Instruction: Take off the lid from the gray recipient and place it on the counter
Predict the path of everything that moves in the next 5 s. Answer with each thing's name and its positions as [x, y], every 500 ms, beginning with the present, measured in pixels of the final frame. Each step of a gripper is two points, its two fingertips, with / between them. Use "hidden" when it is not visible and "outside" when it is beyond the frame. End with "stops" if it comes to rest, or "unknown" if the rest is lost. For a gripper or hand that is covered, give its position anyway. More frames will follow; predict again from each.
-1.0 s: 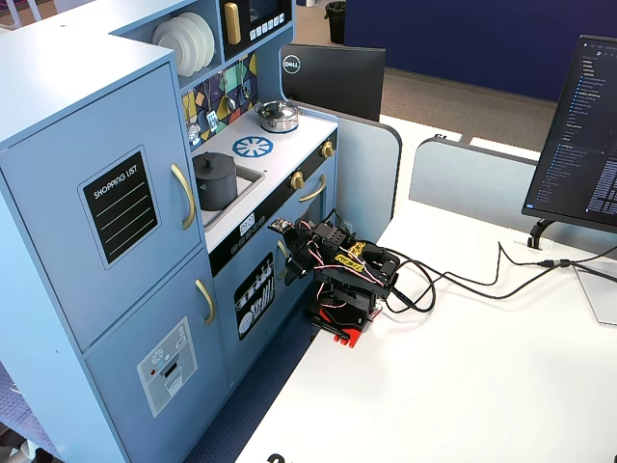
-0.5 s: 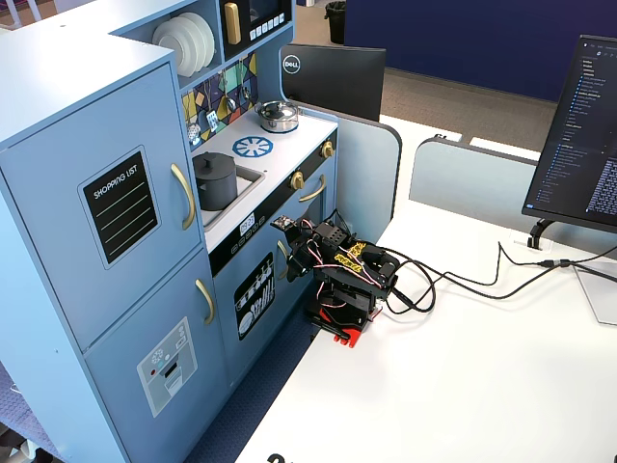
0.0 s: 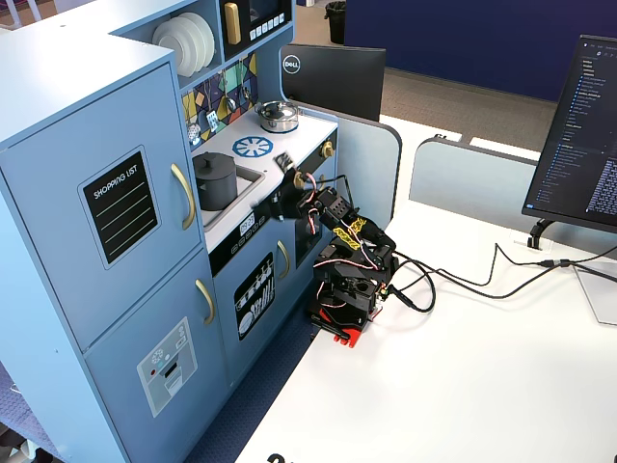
gray round lid: [212, 165] [212, 165] [212, 165] [212, 165] [212, 165] [214, 161] [217, 152] [243, 134] [270, 133] [271, 147] [273, 158]
black robot gripper: [251, 208]/[255, 205] [233, 190]/[242, 184] [215, 172]/[229, 162] [205, 168]/[221, 158] [201, 166]/[210, 159] [201, 160]/[205, 156] [206, 148]/[210, 145] [236, 128]/[240, 126] [263, 127]/[267, 126] [264, 142]/[268, 140] [265, 154]/[270, 152]

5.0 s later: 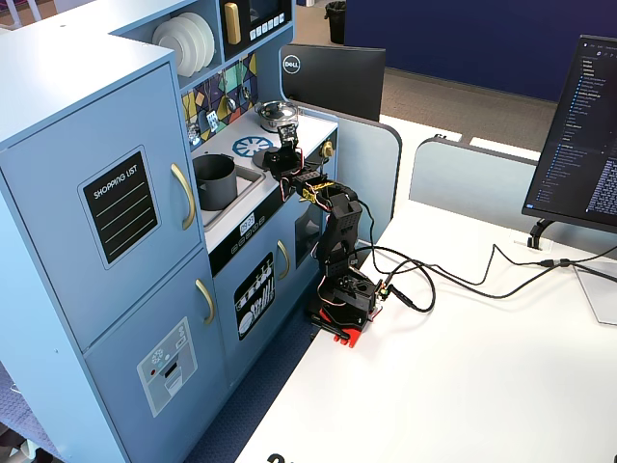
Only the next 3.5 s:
black robot gripper: [265, 154]/[270, 152] [260, 157]/[276, 152] [261, 158]/[279, 152] [260, 140]/[281, 135] [268, 215]/[279, 211] [278, 278]/[281, 275] [286, 284]/[289, 282] [286, 285]/[289, 283]

